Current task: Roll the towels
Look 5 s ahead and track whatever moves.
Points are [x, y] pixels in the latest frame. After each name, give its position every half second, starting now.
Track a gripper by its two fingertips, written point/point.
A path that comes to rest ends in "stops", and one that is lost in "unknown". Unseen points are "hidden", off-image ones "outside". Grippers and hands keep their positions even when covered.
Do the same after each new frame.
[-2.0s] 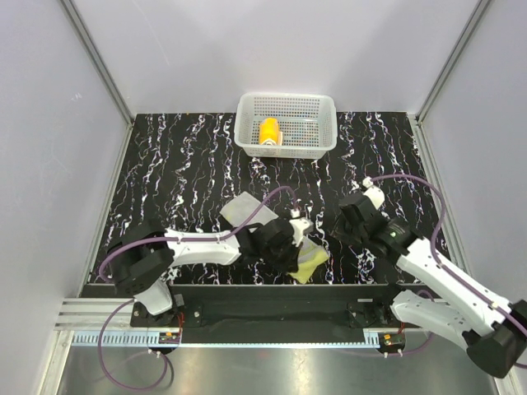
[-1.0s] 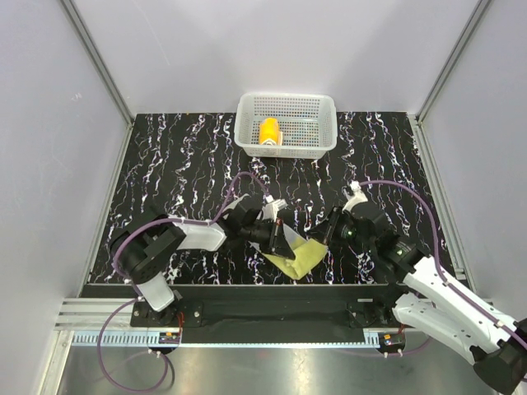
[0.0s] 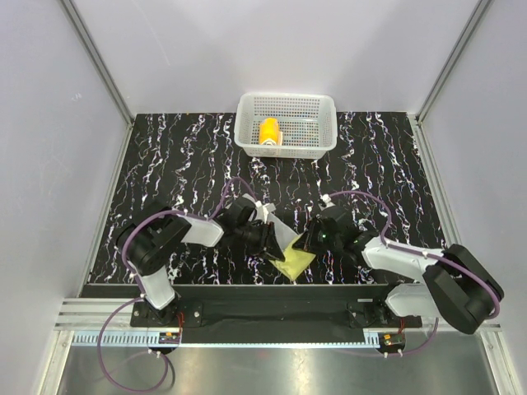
yellow and grey towel: [273, 235] [271, 233] [270, 230] [270, 229] [269, 228] [270, 228] [271, 229] [272, 229] [269, 228] [264, 226] [261, 226]
robot's left gripper: [281, 259]/[285, 259] [266, 237]/[287, 247] [276, 256]/[295, 279] [285, 261]/[293, 271] [284, 264]/[285, 266] [282, 263]/[282, 263] [278, 260]/[278, 260] [280, 260]/[280, 260] [275, 260]/[275, 260] [273, 258]/[273, 258] [271, 258]/[271, 258]
robot's right gripper: [294, 246]/[295, 246] [289, 244]/[289, 244] [286, 242]/[287, 243] [286, 243]/[287, 243] [286, 243]/[286, 243] [286, 244]/[287, 244] [287, 244]/[287, 244] [285, 226]/[287, 227] [293, 218]/[298, 219] [284, 243]/[285, 244] [276, 244]/[277, 244]

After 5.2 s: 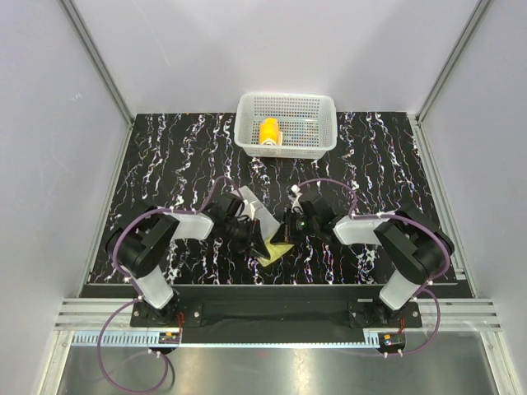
robot's left gripper: [269, 258]/[270, 257] [246, 239]/[267, 243] [250, 246]/[273, 262] [251, 249]/[265, 259] [248, 240]/[269, 256] [258, 247]/[268, 257] [264, 252]/[265, 253] [282, 260]/[282, 261] [285, 260]/[286, 261] [282, 258]/[283, 258] [281, 257]/[282, 257]
robot's right gripper: [272, 242]/[273, 242] [266, 240]/[267, 240] [264, 240]/[264, 240] [263, 240]/[263, 241] [261, 241]/[262, 241] [261, 241]/[261, 241] [263, 240]/[263, 240] [287, 206]/[299, 212] [307, 204]/[320, 211] [291, 243]/[303, 248] [287, 245]/[295, 249]

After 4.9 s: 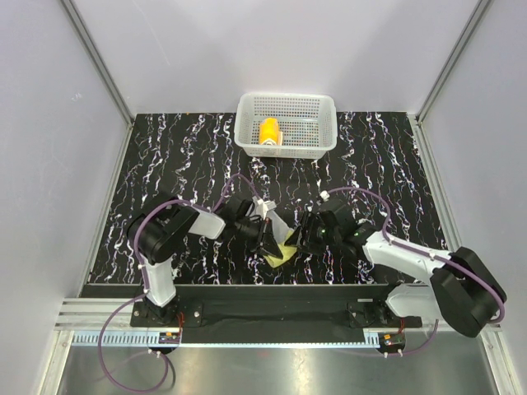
yellow and grey towel: [263, 230] [261, 229] [258, 228] [255, 226] [252, 225] [252, 224] [256, 224] [264, 227] [267, 227] [264, 227] [262, 227]
robot's left gripper: [281, 257]/[282, 257] [281, 257]/[281, 257] [272, 253]/[286, 249] [251, 236]/[274, 243] [255, 245]/[275, 262] [260, 247]/[268, 254] [268, 251]/[269, 251] [278, 253]/[278, 253] [279, 251]/[279, 251] [275, 248]/[275, 248] [275, 247]/[275, 247]
robot's right gripper: [286, 244]/[298, 249] [284, 244]/[289, 246] [276, 239]/[280, 242] [272, 237]/[276, 239] [270, 237]/[274, 239] [270, 237]/[274, 239] [277, 237]/[291, 243] [306, 230]/[329, 241] [293, 238]/[310, 245] [283, 239]/[296, 245] [275, 236]/[288, 242]

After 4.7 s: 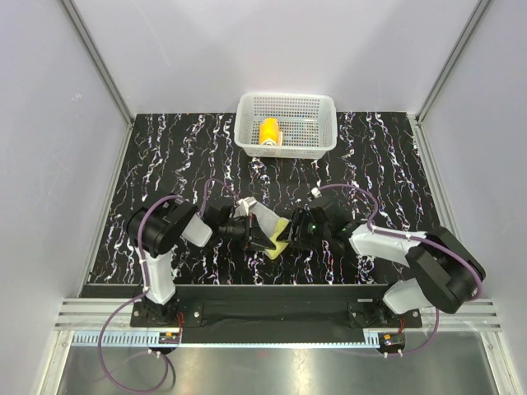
yellow and grey towel: [263, 227] [262, 227] [262, 228] [262, 228] [262, 228] [261, 229] [261, 229] [263, 229] [265, 230] [275, 234] [277, 232]
robot's left gripper: [275, 248]/[275, 247] [275, 247]/[275, 247] [265, 242]/[278, 236] [259, 234]/[282, 248] [272, 245]/[290, 264] [276, 247]/[286, 258] [279, 253]/[280, 254] [278, 251]/[278, 251] [281, 252]/[282, 253] [283, 248]/[283, 249] [279, 243]/[279, 243]
robot's right gripper: [278, 239]/[291, 244] [277, 238]/[284, 241] [278, 238]/[283, 240] [280, 240]/[285, 242] [282, 242]/[287, 244] [281, 243]/[286, 245] [282, 244]/[287, 246] [280, 241]/[302, 248] [307, 214]/[330, 227] [310, 211]/[332, 224] [297, 232]/[313, 242]

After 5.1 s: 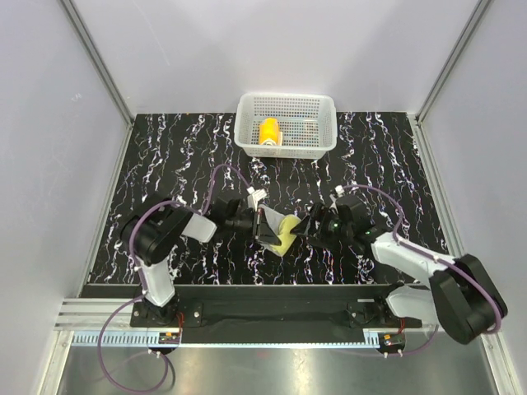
robot's left gripper: [281, 242]/[281, 242] [279, 240]/[279, 240] [277, 240]/[277, 240] [266, 233]/[281, 232] [258, 233]/[283, 248] [266, 238]/[284, 253] [277, 246]/[281, 250] [284, 244]/[284, 244] [282, 242]/[282, 242] [275, 233]/[275, 233] [272, 236]/[272, 236]
robot's right gripper: [292, 231]/[307, 241] [284, 233]/[296, 241] [281, 234]/[285, 237] [284, 237]/[286, 238] [284, 237]/[287, 239] [284, 238]/[287, 239] [285, 239]/[287, 240] [286, 234]/[306, 246] [303, 217]/[324, 231] [290, 224]/[307, 234] [282, 225]/[298, 234]

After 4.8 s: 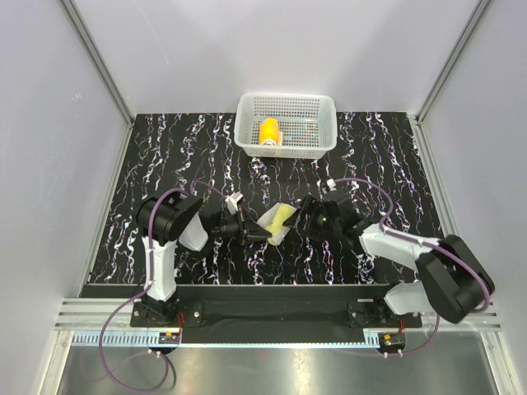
yellow and grey towel: [278, 224] [276, 224] [277, 225] [280, 226] [281, 225] hidden hidden hidden [302, 235] [303, 233] [302, 223]
robot's left gripper: [272, 236]/[272, 236] [272, 237]/[272, 237] [268, 235]/[274, 229] [272, 226]/[292, 239] [269, 236]/[290, 254] [277, 237]/[284, 244] [291, 244]/[298, 251] [284, 240]/[291, 244] [287, 246]/[293, 248] [295, 251]/[300, 253] [297, 251]/[305, 253]
robot's right gripper: [285, 224]/[301, 233] [279, 224]/[290, 231] [282, 226]/[283, 227] [284, 229]/[286, 230] [285, 230]/[286, 231] [287, 230]/[295, 235] [297, 228]/[317, 241] [299, 235]/[316, 246] [295, 233]/[313, 244] [291, 229]/[309, 239] [299, 235]/[304, 237]

